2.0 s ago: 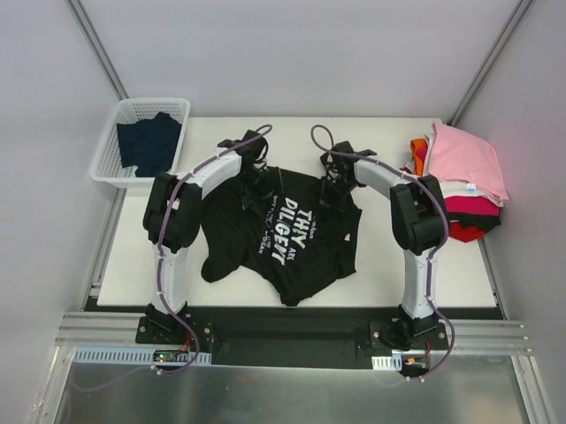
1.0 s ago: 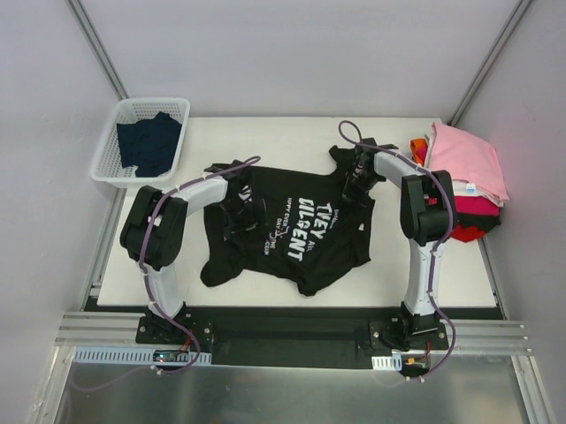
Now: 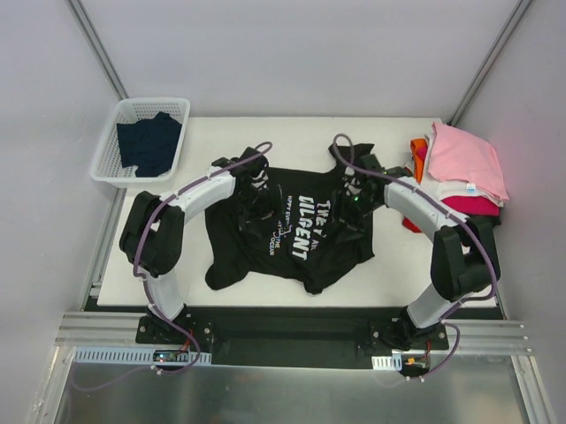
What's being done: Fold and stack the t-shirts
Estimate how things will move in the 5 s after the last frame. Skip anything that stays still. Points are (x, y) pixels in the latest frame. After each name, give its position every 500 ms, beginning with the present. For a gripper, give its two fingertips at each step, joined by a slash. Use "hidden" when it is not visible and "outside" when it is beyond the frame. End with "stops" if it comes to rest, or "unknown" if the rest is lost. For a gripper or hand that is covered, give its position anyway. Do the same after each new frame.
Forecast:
black t-shirt with white lettering: (291, 221) (291, 221) (291, 221) (290, 219) (289, 214) (286, 209) (286, 210) (287, 210) (288, 211) (289, 212) (293, 215)
robot's left gripper: (263, 236)/(288, 227) (280, 258)/(307, 253) (307, 265)/(332, 261) (300, 277)/(325, 274) (306, 264)/(331, 260) (297, 265)/(323, 260) (302, 260)/(327, 255) (302, 260)/(327, 255) (302, 261)/(327, 256) (299, 264)/(324, 259) (302, 260)/(327, 255)
robot's right gripper: (322, 235)/(336, 241) (327, 272)/(342, 277) (340, 281)/(354, 288) (328, 267)/(333, 270) (332, 244)/(332, 244) (311, 229)/(313, 230) (329, 207)/(338, 211) (333, 258)/(342, 261) (333, 257)/(341, 260) (334, 254)/(334, 254) (346, 250)/(346, 250)

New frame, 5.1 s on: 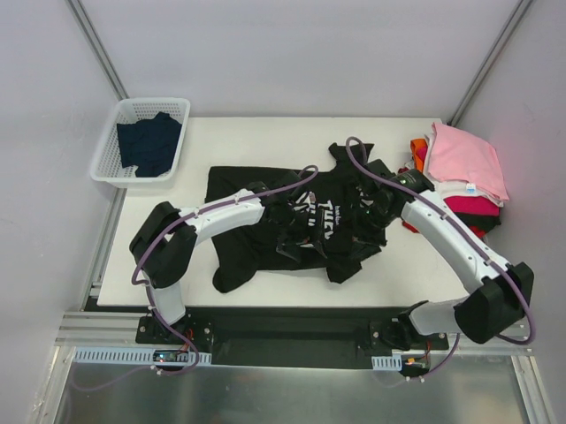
black t-shirt with white lettering: (294, 216) (301, 225) (302, 230) (302, 231) (301, 227) (296, 221) (289, 213) stops
robot's left gripper: (303, 259)/(328, 255) (298, 263)/(323, 259) (293, 264)/(318, 260) (277, 237)/(300, 229) (259, 227)/(279, 215) (242, 197)/(259, 182) (236, 199)/(254, 185) (231, 209)/(250, 195) (232, 203)/(255, 190) (207, 247)/(231, 231) (196, 251)/(219, 234)
robot's right gripper: (350, 256)/(350, 256) (357, 288)/(366, 289) (361, 283)/(361, 283) (333, 258)/(333, 258) (327, 231)/(327, 231) (331, 211)/(331, 211) (344, 191)/(344, 191) (341, 190)/(344, 193) (346, 215)/(353, 220) (342, 232)/(348, 236) (344, 233)/(350, 238)

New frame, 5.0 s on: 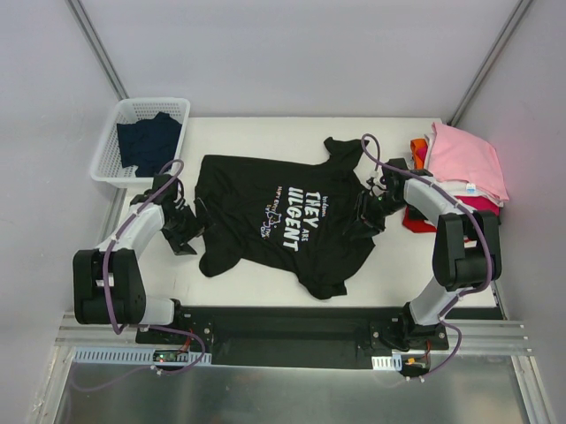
black t-shirt with white lettering: (285, 215) (285, 215) (284, 214) (284, 214) (284, 215) (284, 215) (284, 215) (284, 215) (283, 216) (281, 218) (275, 222)
robot's left gripper: (196, 251)/(219, 234) (207, 253)/(217, 246) (211, 246)/(213, 245) (199, 233)/(201, 232) (191, 249)/(194, 247) (189, 260)/(212, 244) (192, 254)/(208, 242) (197, 252)/(212, 240) (206, 256)/(208, 255) (199, 237)/(200, 236) (172, 245)/(176, 243)

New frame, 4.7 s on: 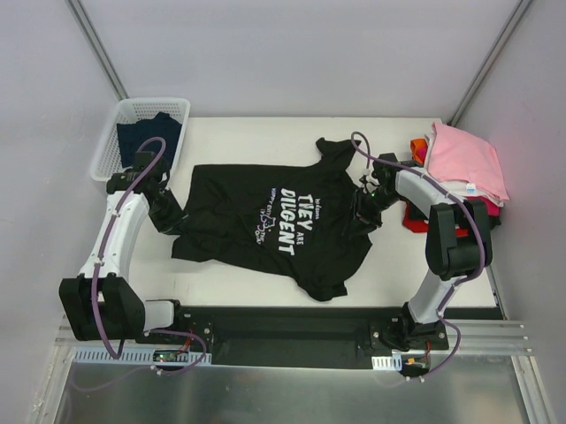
black t-shirt with white lettering: (279, 219) (271, 224) (269, 225) (269, 225) (269, 224) (275, 221) (283, 217) (282, 214) (279, 212) (272, 210) (270, 210)
robot's left gripper: (184, 233)/(186, 231) (159, 258)/(181, 247) (222, 233)/(227, 230) (246, 235)/(250, 233) (247, 220)/(253, 218) (265, 223)/(271, 221) (264, 222)/(271, 219) (254, 210)/(261, 207) (254, 209)/(260, 206) (245, 207)/(267, 195) (244, 234)/(272, 226)
robot's right gripper: (343, 233)/(349, 236) (344, 234)/(349, 237) (324, 225)/(324, 225) (302, 228)/(302, 228) (314, 215)/(314, 215) (324, 210)/(324, 210) (335, 203)/(335, 203) (335, 204)/(335, 204) (337, 201)/(337, 201) (334, 199)/(337, 201) (344, 241)/(351, 245)

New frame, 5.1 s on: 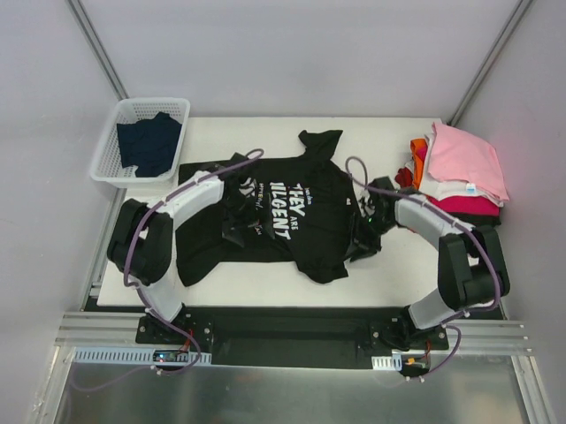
black t-shirt with white lettering: (270, 210) (269, 210) (269, 210) (270, 210) (272, 213) (277, 221) stops
robot's left gripper: (244, 243)/(274, 236) (248, 265)/(277, 257) (250, 262)/(279, 254) (250, 263)/(279, 255) (256, 261)/(286, 254) (257, 263)/(286, 257) (256, 264)/(286, 260) (256, 227)/(279, 220) (230, 230)/(254, 220) (233, 195)/(255, 184) (243, 187)/(264, 175)
robot's right gripper: (343, 257)/(350, 260) (338, 278)/(346, 281) (338, 269)/(341, 270) (343, 275)/(343, 275) (354, 292)/(354, 292) (361, 310)/(364, 311) (359, 316)/(371, 319) (332, 236)/(332, 236) (308, 221)/(308, 221) (308, 198)/(308, 198) (329, 180)/(329, 180)

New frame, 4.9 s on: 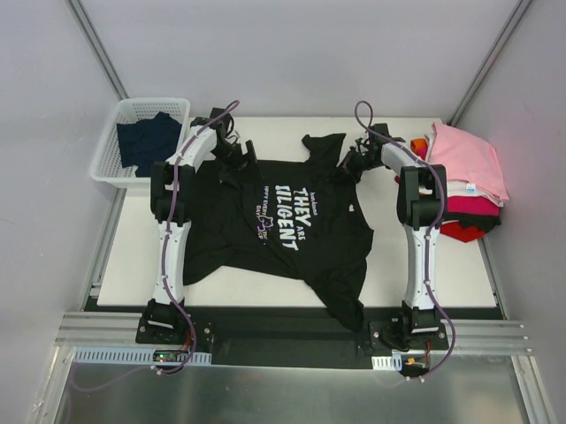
black t-shirt with white lettering: (279, 223) (280, 223) (280, 223) (280, 223) (280, 223) (290, 220) (299, 216) stops
robot's left gripper: (242, 188)/(263, 176) (244, 187)/(265, 175) (242, 194)/(264, 183) (256, 196)/(279, 187) (255, 201)/(278, 193) (255, 202)/(278, 193) (255, 201)/(278, 192) (248, 231)/(275, 221) (217, 272)/(245, 260) (182, 255)/(212, 241) (185, 264)/(214, 252)
robot's right gripper: (327, 181)/(327, 181) (344, 179)/(344, 179) (355, 192)/(355, 192) (348, 190)/(348, 190) (346, 193)/(346, 193) (368, 188)/(368, 188) (355, 183)/(363, 185) (351, 218)/(360, 220) (353, 261)/(362, 263) stops

